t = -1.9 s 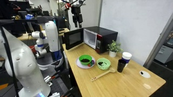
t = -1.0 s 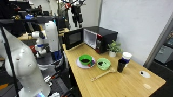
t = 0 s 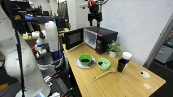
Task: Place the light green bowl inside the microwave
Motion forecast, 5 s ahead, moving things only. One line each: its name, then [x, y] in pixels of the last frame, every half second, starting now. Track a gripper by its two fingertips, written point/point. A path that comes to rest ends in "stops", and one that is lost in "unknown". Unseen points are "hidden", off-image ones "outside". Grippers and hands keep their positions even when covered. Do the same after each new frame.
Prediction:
gripper: [99, 27]/[92, 26] [110, 36]/[103, 34] [113, 45]/[106, 43] [113, 45]/[106, 43] [113, 47]/[106, 44] [116, 53]/[108, 50] [117, 57]/[109, 54] [116, 60]/[108, 57] [116, 62]/[108, 60] [116, 64]/[108, 61] [115, 64]/[107, 61]

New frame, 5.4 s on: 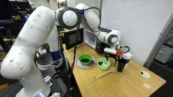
gripper: [115, 64]/[107, 61] [115, 64]/[107, 61] [116, 64]/[108, 61] [118, 62]/[110, 61] [118, 62]/[110, 60] [114, 60]/[106, 59] [114, 61]/[107, 60] [115, 62]/[107, 61] stops

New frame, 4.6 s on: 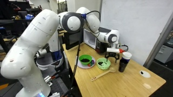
light green bowl: [104, 64] [104, 64] [104, 64] [104, 64] [104, 64] [104, 64] [104, 63] [103, 63] [102, 63] [100, 63] [98, 62]
gripper: [115, 63]/[107, 62] [115, 63]/[107, 62] [115, 62]/[107, 62] [115, 63]/[107, 62] [114, 64]/[107, 63] [113, 64]/[107, 64] [111, 64]/[109, 64] [110, 64]/[110, 64] [110, 64]/[109, 64] [107, 64]/[106, 64] [104, 64]/[103, 64]

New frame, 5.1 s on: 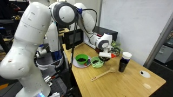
light green bowl: [97, 62] [97, 58] [95, 56] [91, 54] [87, 52] [85, 51] [85, 51] [85, 51] [84, 51] [82, 50] [81, 49]
gripper: [104, 63]/[103, 63] [105, 60]/[104, 60] [102, 59]/[101, 58] [97, 57]/[97, 57] [93, 56]/[93, 55] [91, 54]/[90, 54] [91, 54]/[90, 54] [91, 54]/[90, 54] [91, 54]/[90, 54] [89, 53]/[88, 53] [86, 53]/[85, 52]

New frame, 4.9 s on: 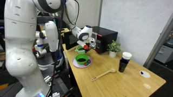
light green bowl: [81, 50] [80, 48] [79, 46] [81, 43] [84, 41] [86, 41] [86, 41] [87, 40] [88, 40] stops
gripper: [86, 53]/[86, 52] [84, 51]/[83, 51] [83, 49]/[83, 48] [84, 46]/[84, 45] [86, 45]/[86, 44] [86, 45]/[86, 44] [86, 44]/[86, 43] [87, 43]/[87, 43] [88, 43]/[88, 42] stops

